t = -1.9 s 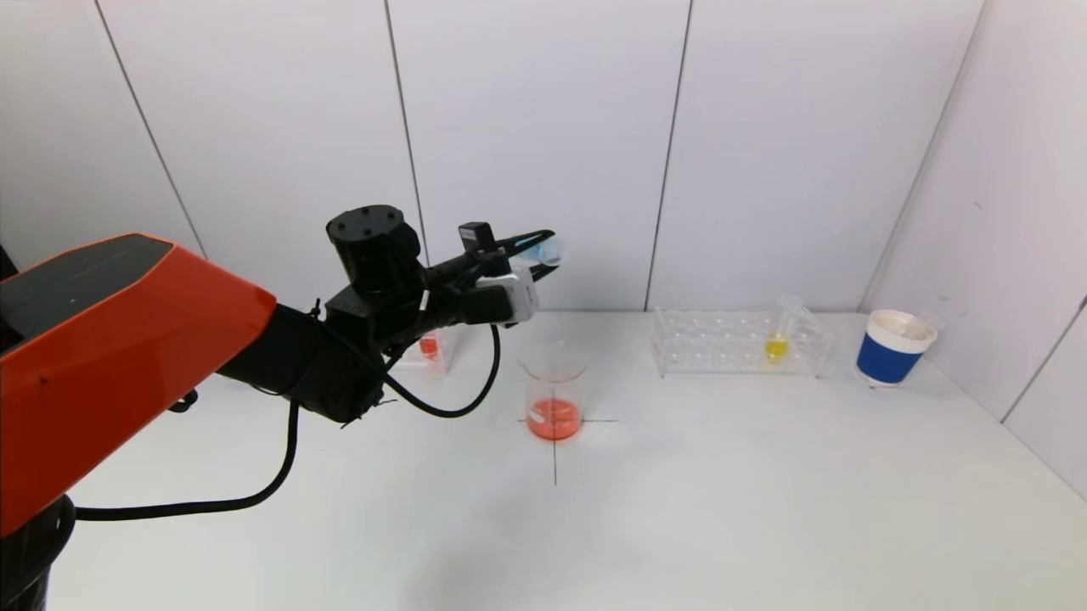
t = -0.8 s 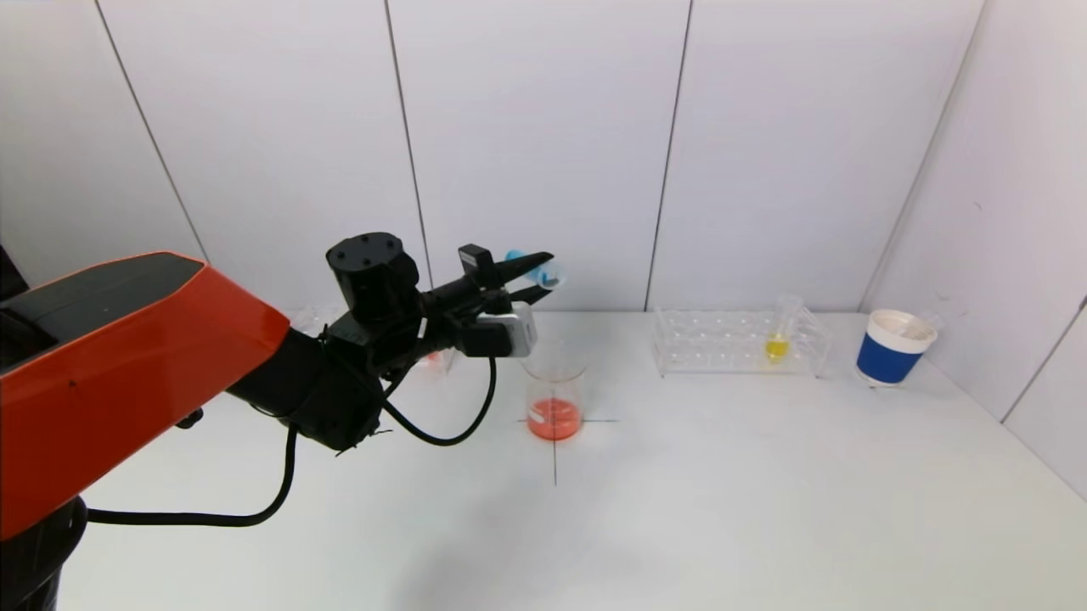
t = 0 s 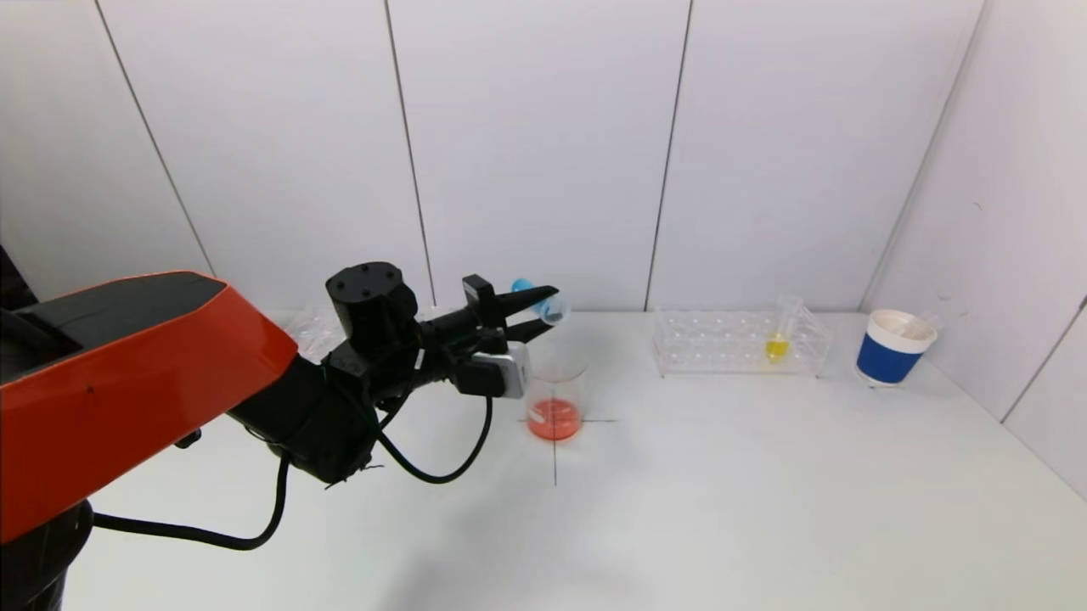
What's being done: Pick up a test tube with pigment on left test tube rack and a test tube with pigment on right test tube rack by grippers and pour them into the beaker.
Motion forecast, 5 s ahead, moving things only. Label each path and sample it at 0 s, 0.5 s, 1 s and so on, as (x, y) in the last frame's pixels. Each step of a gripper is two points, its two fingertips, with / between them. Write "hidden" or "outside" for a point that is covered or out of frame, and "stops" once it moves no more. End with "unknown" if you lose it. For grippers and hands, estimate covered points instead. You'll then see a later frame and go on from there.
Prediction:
test tube with blue pigment: (540, 299) (533, 306) (533, 312) (530, 321) (529, 322) (527, 318) (523, 314) (521, 311) (522, 310) (523, 305) (524, 300)
robot's left gripper: (553, 286)/(557, 304) (546, 293)/(550, 310) (546, 297)/(549, 313) (547, 311)/(548, 327) (548, 312)/(547, 327) (545, 308)/(543, 323) (539, 305)/(537, 320) (538, 302)/(536, 317) (539, 303)/(536, 317) (540, 298)/(536, 312) (541, 292)/(536, 306)

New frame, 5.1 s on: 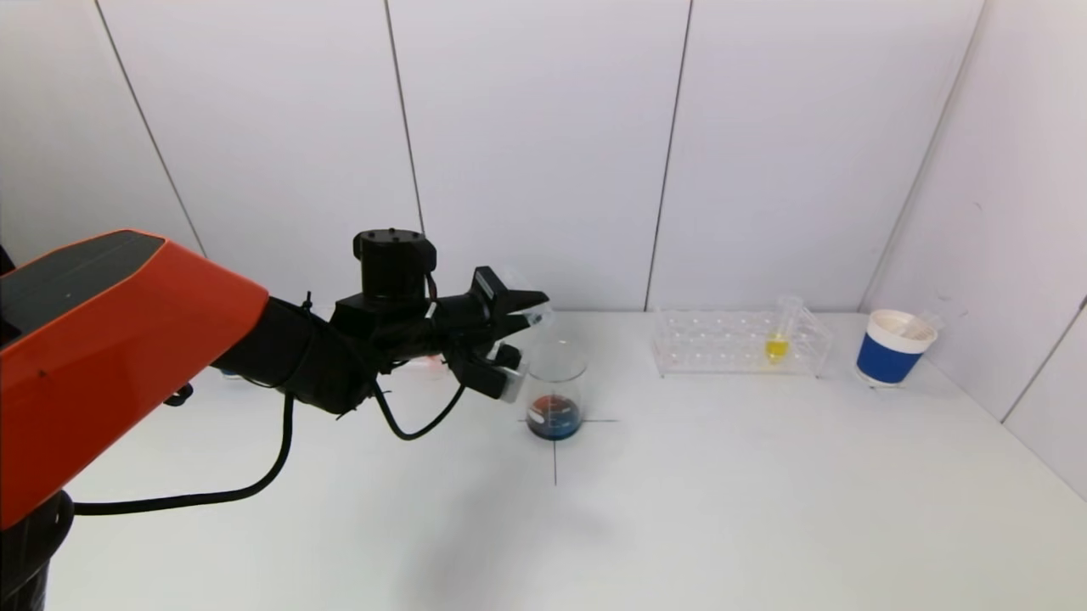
test tube with blue pigment: (525, 299) (528, 300) (525, 296) (511, 271) (479, 210) (404, 93) (324, 102) (243, 143) (161, 183) (188, 237) (214, 290)
robot's left gripper: (543, 292)/(539, 306) (546, 293)/(541, 306) (545, 291)/(540, 304) (522, 262)/(519, 278) (486, 188)/(489, 207) (406, 62)/(420, 81) (253, 43)/(274, 54) (170, 81)/(192, 85) (150, 154)/(171, 154) (167, 202)/(186, 200) (170, 248)/(188, 245)

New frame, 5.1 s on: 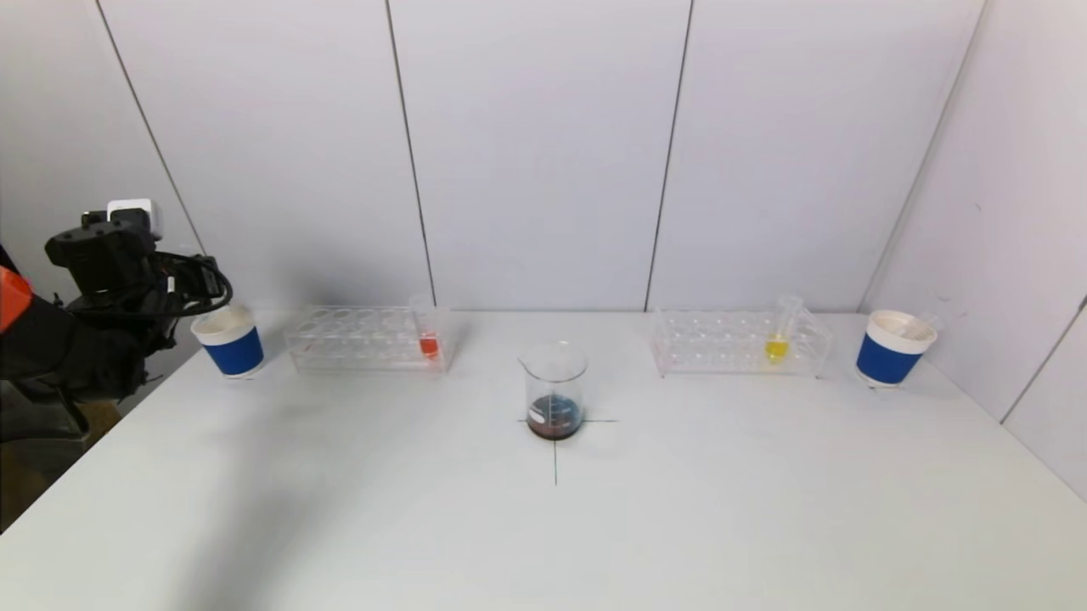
test tube with blue pigment: (217, 297) (230, 321) (234, 330) stops
robot's left gripper: (172, 253)/(190, 251) (191, 285)/(208, 282) (199, 295)/(216, 292) (202, 296)/(218, 293) (201, 296)/(218, 293) (195, 292)/(224, 287) (173, 297)/(245, 285) (169, 290)/(243, 278) (152, 257)/(234, 246) (76, 185)/(189, 175) outside

